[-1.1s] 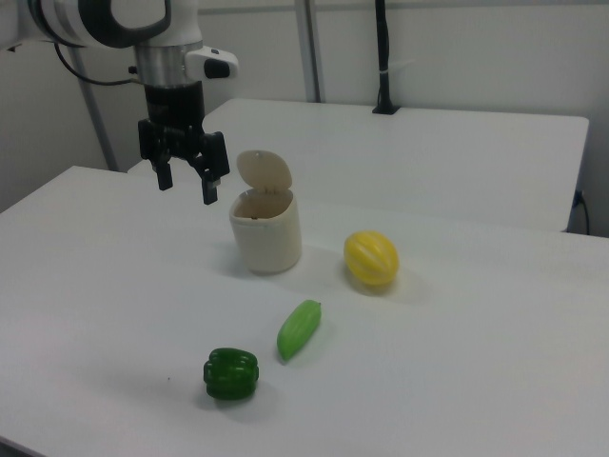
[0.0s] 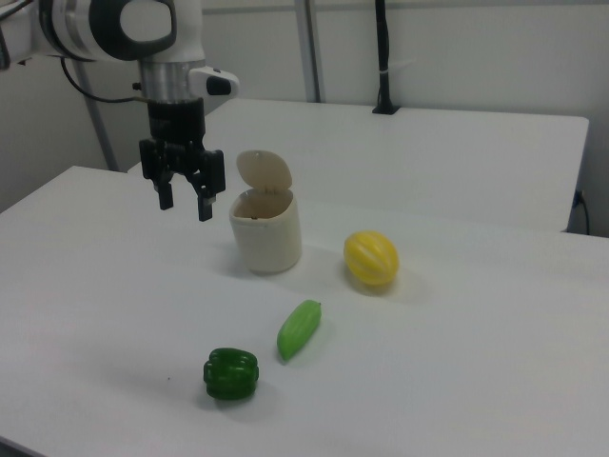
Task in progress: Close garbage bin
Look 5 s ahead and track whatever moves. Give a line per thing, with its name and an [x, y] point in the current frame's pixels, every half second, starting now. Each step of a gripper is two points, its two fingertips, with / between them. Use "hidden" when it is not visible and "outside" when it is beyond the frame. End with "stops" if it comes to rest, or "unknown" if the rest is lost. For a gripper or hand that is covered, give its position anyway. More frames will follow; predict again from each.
cream garbage bin lid: [265, 171] [265, 171] [265, 171] [265, 171] [264, 172] [264, 174] [263, 186] [263, 197] [263, 203] stops
black robot gripper: [167, 208]/[206, 219] [197, 178]/[224, 186] [228, 149]/[243, 153] [258, 120]/[262, 121] [262, 138]/[266, 139] [266, 156]/[270, 157] [262, 178]/[266, 178] [258, 199]/[262, 199] [242, 204]/[250, 206] [211, 193]/[229, 200] [170, 188]/[205, 198]

